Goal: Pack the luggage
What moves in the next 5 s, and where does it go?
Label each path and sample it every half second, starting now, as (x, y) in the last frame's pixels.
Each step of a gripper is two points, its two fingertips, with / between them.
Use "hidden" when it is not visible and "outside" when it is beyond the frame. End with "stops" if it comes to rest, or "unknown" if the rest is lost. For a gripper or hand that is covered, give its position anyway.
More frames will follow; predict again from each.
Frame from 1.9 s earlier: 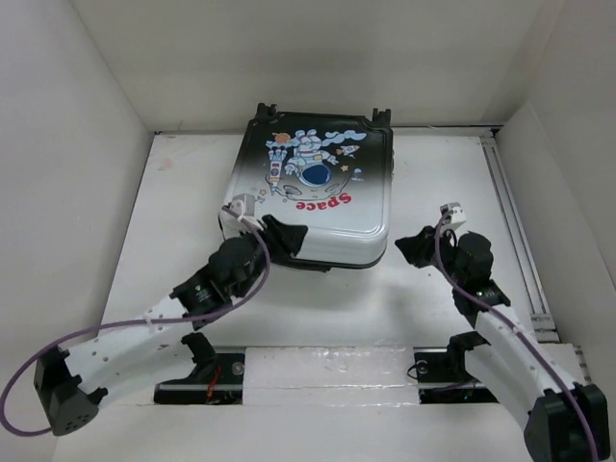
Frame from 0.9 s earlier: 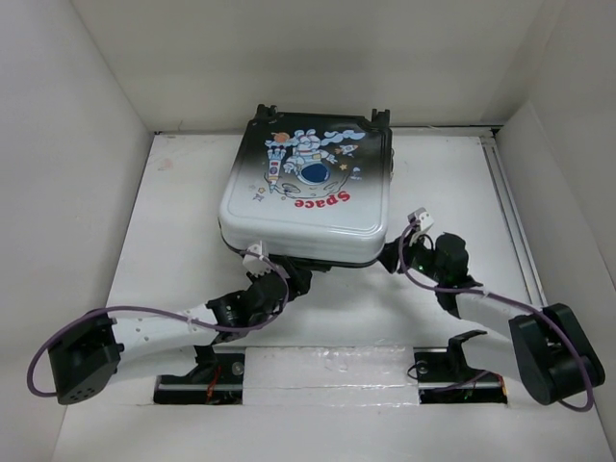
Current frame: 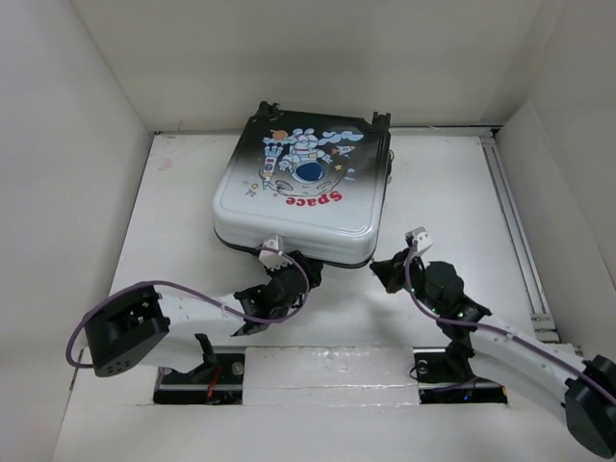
black and white space-print suitcase: (305, 187) (314, 180) (312, 178) (309, 181) (312, 186) (332, 198) (346, 206) (348, 207) (349, 208) (344, 203) (328, 189)
robot's left gripper: (304, 267)/(318, 262) (311, 260)/(325, 255) (303, 260)/(320, 255) (241, 227)/(263, 214) (174, 168)/(184, 146) (231, 213)/(242, 195) (254, 233)/(266, 218) (250, 237)/(263, 224) (248, 233)/(263, 220) (248, 236)/(263, 226) (268, 246)/(284, 242)
robot's right gripper: (369, 265)/(369, 265) (350, 277)/(350, 277) (320, 267)/(320, 267) (311, 270)/(311, 270) (317, 275)/(317, 275) (328, 286)/(328, 286) (284, 295)/(284, 295) (272, 325)/(285, 302) (430, 165)/(430, 165) (426, 188)/(426, 188) (380, 129)/(380, 129)

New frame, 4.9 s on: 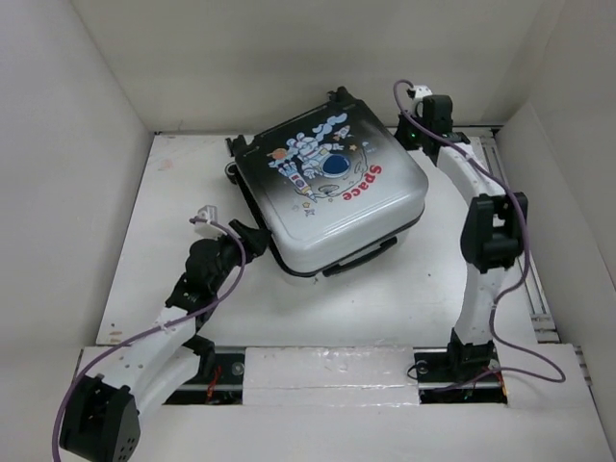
black and white space-print suitcase: (326, 187) (332, 195) (332, 195) (332, 195) (332, 195) (332, 196) (330, 195) (327, 197) (324, 200) stops
robot's left gripper: (255, 238)/(271, 231) (315, 275)/(332, 281) (241, 162)/(266, 140) (217, 203)/(230, 176) (233, 195)/(244, 170) (235, 180)/(240, 168) (227, 171)/(233, 158) (225, 180)/(232, 168) (221, 187)/(227, 173) (221, 191)/(225, 178) (219, 198)/(222, 185)
robot's right gripper: (390, 141)/(390, 141) (378, 124)/(389, 123) (391, 131)/(405, 123) (372, 264)/(381, 253) (363, 291)/(376, 279) (363, 307)/(374, 300) (368, 293)/(382, 288) (359, 290)/(367, 285) (361, 295)/(361, 295) (369, 286)/(369, 286) (369, 279)/(369, 279)

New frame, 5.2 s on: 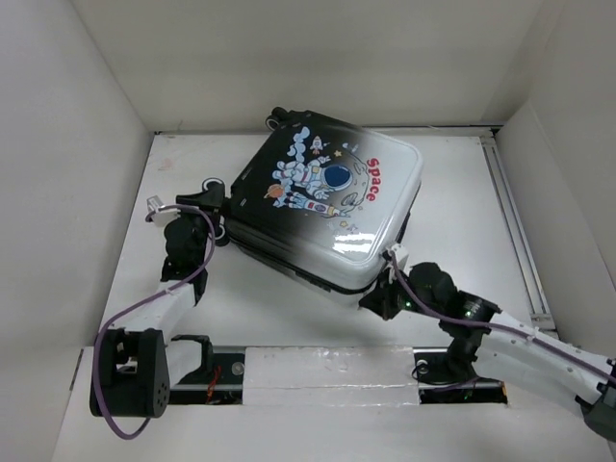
black and white space-print suitcase: (322, 200) (304, 173) (329, 181) (352, 176) (348, 172) (352, 178) (352, 178) (352, 178) (352, 184) (333, 182) (318, 178)
robot's left gripper: (221, 198)/(223, 186) (224, 197)/(226, 185) (246, 202)/(250, 191) (282, 214)/(288, 205) (306, 229)/(307, 228) (267, 193)/(283, 180) (231, 148)/(241, 123) (255, 119)/(260, 98) (257, 125)/(260, 115) (226, 173)/(230, 162) (210, 198)/(216, 186)
robot's right gripper: (358, 301)/(358, 301) (375, 236)/(375, 236) (339, 266)/(339, 266) (309, 254)/(309, 254) (294, 250)/(294, 250) (322, 257)/(336, 244) (338, 276)/(354, 262) (333, 281)/(348, 268) (344, 264)/(360, 254) (381, 238)/(388, 237) (379, 223)/(387, 221)

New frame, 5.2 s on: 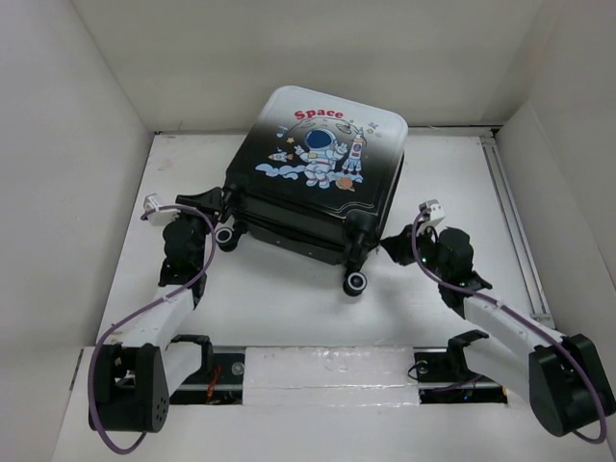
robot's left gripper: (213, 200)/(219, 188) (219, 203)/(225, 192) (223, 203)/(230, 192) (224, 202)/(230, 191) (224, 201)/(230, 190) (220, 201)/(227, 189) (218, 191)/(225, 179) (217, 184)/(225, 171) (217, 180)/(224, 167) stops
robot's right gripper: (379, 241)/(383, 239) (378, 251)/(384, 248) (382, 253)/(393, 251) (383, 244)/(391, 241) (383, 238)/(389, 234) (378, 245)/(378, 245) (369, 253)/(380, 244) (367, 248)/(379, 237) (372, 238)/(386, 224) (378, 226)/(396, 211) (378, 232)/(393, 221)

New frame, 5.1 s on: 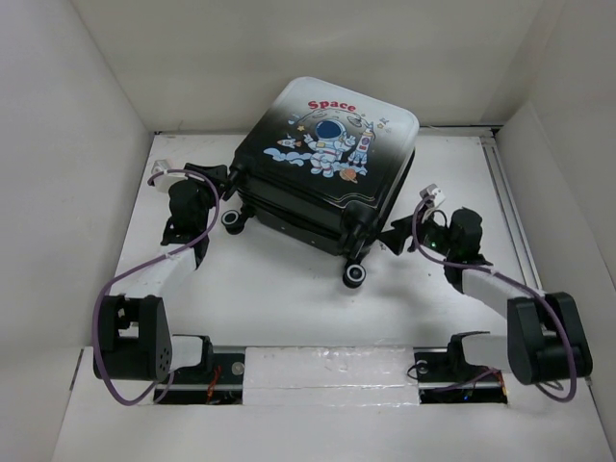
black and white space-print suitcase: (325, 169) (325, 169) (325, 169) (324, 171) (324, 171) (333, 167) (345, 170) (357, 177) stops
robot's left gripper: (216, 179)/(224, 166) (216, 179)/(224, 166) (216, 179)/(224, 166) (216, 181)/(224, 169) (220, 196)/(228, 184) (258, 214)/(268, 206) (308, 227)/(319, 223) (337, 245)/(350, 245) (314, 237)/(339, 237) (313, 237)/(345, 238) (322, 248)/(349, 250)
robot's right gripper: (377, 233)/(390, 222) (373, 237)/(381, 225) (370, 247)/(377, 237) (371, 245)/(371, 245) (350, 267)/(350, 267) (380, 220)/(380, 220) (339, 243)/(339, 243) (343, 265)/(343, 265) (359, 258)/(375, 249) (347, 261)/(360, 249) (352, 250)/(352, 250)

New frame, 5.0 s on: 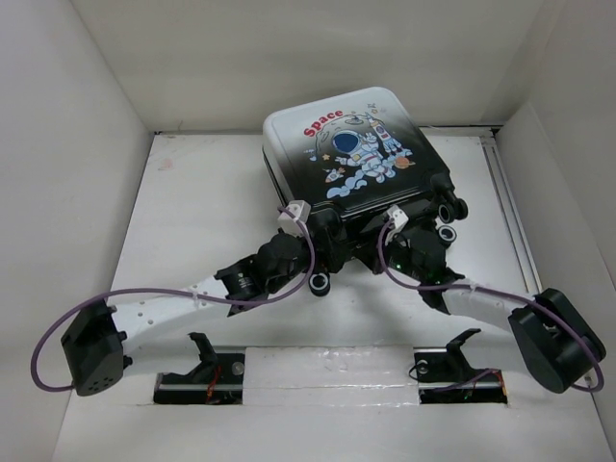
black and white space-print suitcase: (355, 175) (357, 178) (361, 183) (367, 184) (367, 180) (374, 175) (382, 178) (389, 179) stops
robot's left gripper: (322, 248)/(349, 250) (344, 253)/(364, 255) (351, 257)/(370, 259) (345, 253)/(360, 254) (336, 247)/(364, 249) (338, 239)/(355, 238) (324, 230)/(333, 228) (323, 229)/(325, 228) (331, 228)/(334, 228) (323, 240)/(336, 240) (308, 262)/(327, 262)
robot's right gripper: (352, 250)/(352, 250) (357, 256)/(357, 256) (362, 262)/(362, 262) (379, 262)/(379, 262) (368, 263)/(368, 263) (364, 257)/(364, 257) (385, 253)/(385, 253) (377, 257)/(377, 257) (326, 254)/(326, 254) (297, 270)/(311, 258) (333, 275)/(355, 263)

